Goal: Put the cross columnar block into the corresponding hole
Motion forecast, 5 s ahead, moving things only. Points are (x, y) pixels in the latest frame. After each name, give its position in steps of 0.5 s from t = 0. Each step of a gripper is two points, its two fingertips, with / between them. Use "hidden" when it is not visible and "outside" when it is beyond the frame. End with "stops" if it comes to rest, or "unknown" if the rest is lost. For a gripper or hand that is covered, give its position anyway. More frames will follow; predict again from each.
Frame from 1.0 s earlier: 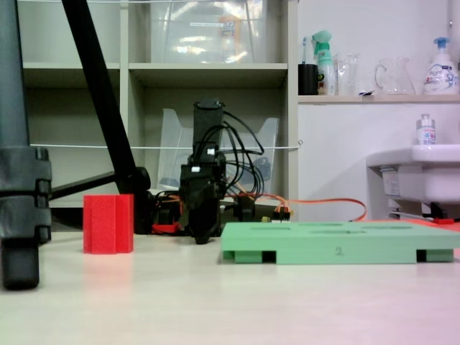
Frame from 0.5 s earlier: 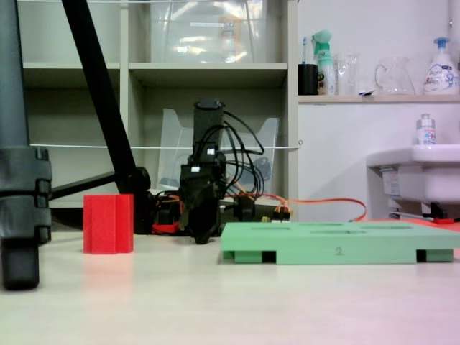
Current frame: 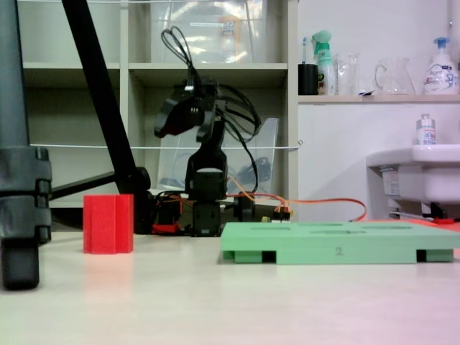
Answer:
red cross-shaped block: (109, 224) (109, 224) (109, 224) (107, 224) (109, 218) (120, 206) (188, 162) (287, 182) (333, 193) (334, 201) (339, 219)
gripper: (163, 137)/(192, 140) (155, 119)/(184, 120) (109, 176)/(157, 181) (82, 192)/(132, 198) (71, 216)/(121, 220) (89, 211)/(131, 213) (165, 159)/(204, 155) (285, 167)/(327, 158) (307, 183)/(349, 174) (309, 190)/(351, 180) (317, 211)/(361, 200)

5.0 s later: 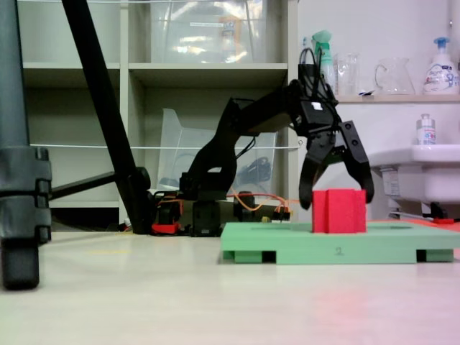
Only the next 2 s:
gripper: (317, 211)/(361, 200) (278, 107)/(324, 99) (174, 77)/(210, 103) (191, 191)/(199, 219) (191, 225)/(199, 246)

